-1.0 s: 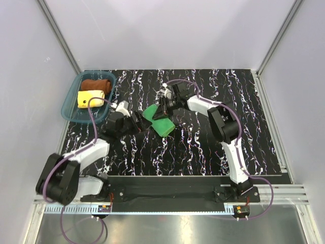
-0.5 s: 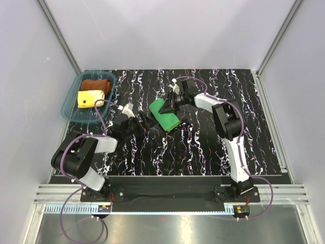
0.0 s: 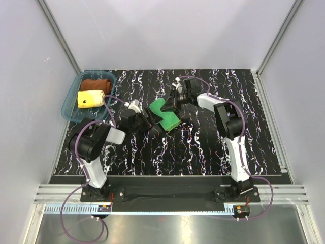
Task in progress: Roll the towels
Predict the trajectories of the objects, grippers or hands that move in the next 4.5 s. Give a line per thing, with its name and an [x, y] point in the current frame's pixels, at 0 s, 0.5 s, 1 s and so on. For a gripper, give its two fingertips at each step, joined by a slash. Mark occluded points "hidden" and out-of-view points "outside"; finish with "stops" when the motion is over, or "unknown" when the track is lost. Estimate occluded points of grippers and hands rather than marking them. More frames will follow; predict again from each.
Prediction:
green towel: [165, 115] [167, 114] [169, 112] [160, 104] [115, 87] [95, 97] [95, 107] stops
robot's left gripper: [153, 123]/[162, 118] [158, 118]/[167, 113] [167, 114]/[170, 111] [163, 110]/[165, 108] [114, 77]/[116, 75] [92, 103]/[94, 98] [85, 119]/[90, 105] [79, 105]/[90, 92] [89, 114]/[107, 108] [87, 123]/[105, 117]
robot's right gripper: [162, 110]/[163, 111] [169, 107]/[170, 109] [169, 108]/[170, 109] [178, 95]/[179, 96] [181, 105]/[182, 106] [181, 109]/[181, 110] [183, 111]/[183, 112] [176, 114]/[181, 117] [169, 122]/[180, 118] [175, 121]/[188, 116]

